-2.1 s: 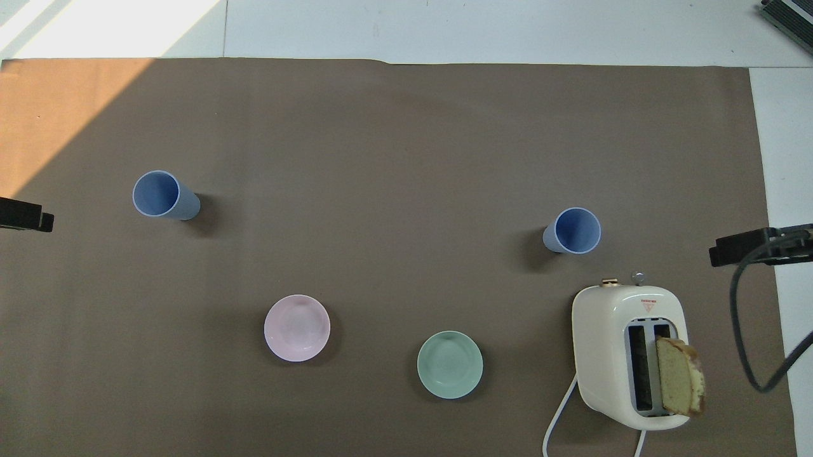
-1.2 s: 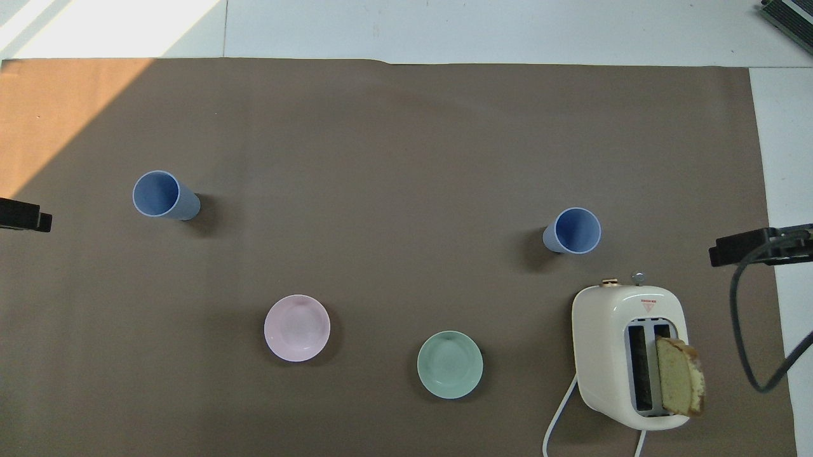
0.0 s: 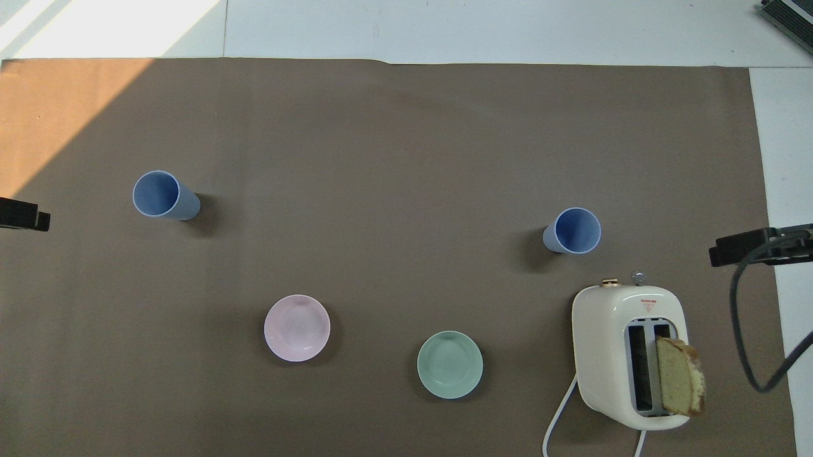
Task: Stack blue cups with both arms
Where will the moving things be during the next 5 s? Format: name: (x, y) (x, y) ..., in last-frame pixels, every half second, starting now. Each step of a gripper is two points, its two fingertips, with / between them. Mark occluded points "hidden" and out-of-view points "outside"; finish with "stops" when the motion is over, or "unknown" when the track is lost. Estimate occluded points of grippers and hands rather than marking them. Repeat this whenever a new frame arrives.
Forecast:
left gripper: (50, 222)/(38, 217) (46, 218)/(35, 213) (45, 212)/(33, 207) (44, 211)/(33, 206) (44, 212)/(33, 206) (44, 212)/(33, 206) (44, 212)/(33, 206) (44, 212)/(33, 206) (44, 212)/(33, 206) (44, 212)/(33, 206) (66, 192)/(57, 187)

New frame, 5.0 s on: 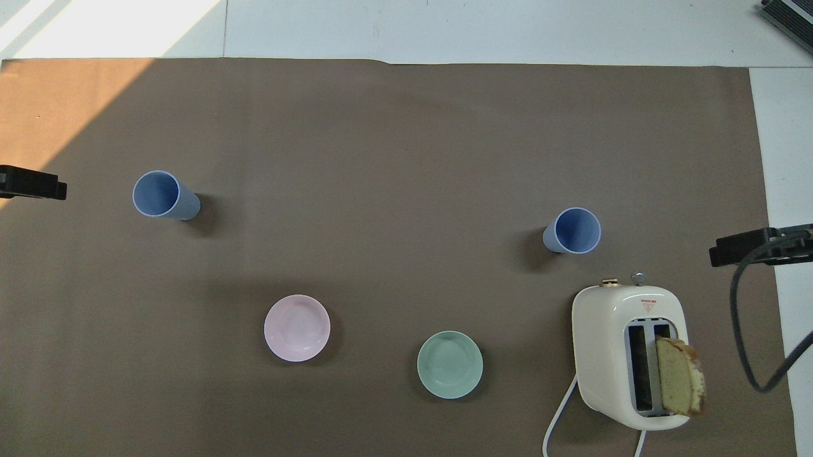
blue cup: (165, 196) (165, 196) (165, 196) (165, 196) (205, 191) (308, 211) (359, 225) (365, 235) stops
blue cup: (573, 231) (573, 231) (573, 231) (573, 231) (573, 231) (573, 231) (573, 231) (573, 231) (573, 231) (573, 231) (560, 221)
left gripper: (66, 192)/(57, 187) (122, 187)/(118, 185) (144, 187)/(139, 187) (152, 189)/(143, 190) (195, 187)/(188, 188) (308, 207)/(303, 209) (365, 221)/(359, 222) (370, 219)/(360, 224) (267, 214)/(260, 214) (170, 209)/(166, 205) (106, 204)/(99, 198)
right gripper: (710, 258)/(716, 250) (710, 258)/(716, 250) (710, 258)/(716, 250) (710, 258)/(716, 250) (710, 258)/(716, 250) (685, 249)/(689, 242) (639, 241)/(639, 235) (598, 230)/(594, 225) (589, 229)/(581, 225) (589, 227)/(583, 223) (575, 214)/(570, 209)

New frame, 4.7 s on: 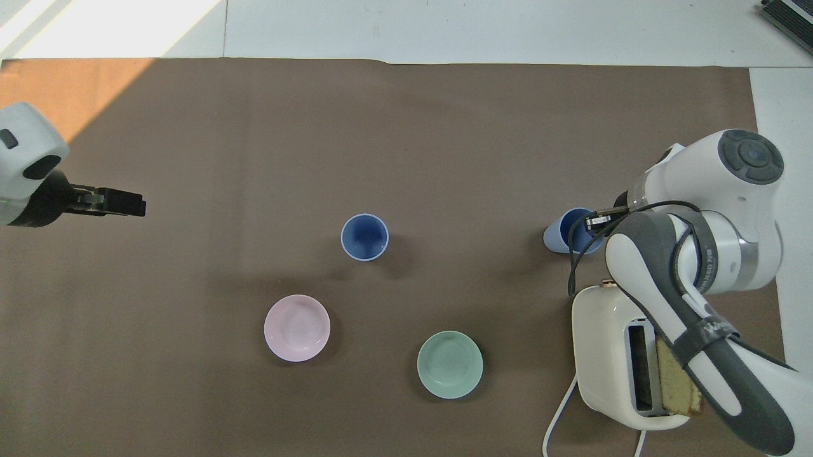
blue cup: (573, 231) (553, 216) (503, 207) (404, 214) (356, 223) (358, 225) (360, 230) (362, 233) stops
left gripper: (146, 208)/(141, 203) (87, 202)/(79, 196) (49, 202)/(38, 196) (51, 211)/(40, 204) stops
right gripper: (589, 226)/(584, 222) (568, 208)/(564, 203) (512, 196)/(508, 191) (401, 205)/(396, 200) (349, 216)/(344, 213) (351, 216)/(346, 212) (355, 220)/(347, 215) (386, 211)/(384, 203) (433, 199)/(440, 188) (577, 203)/(581, 193) (682, 221)/(683, 210)

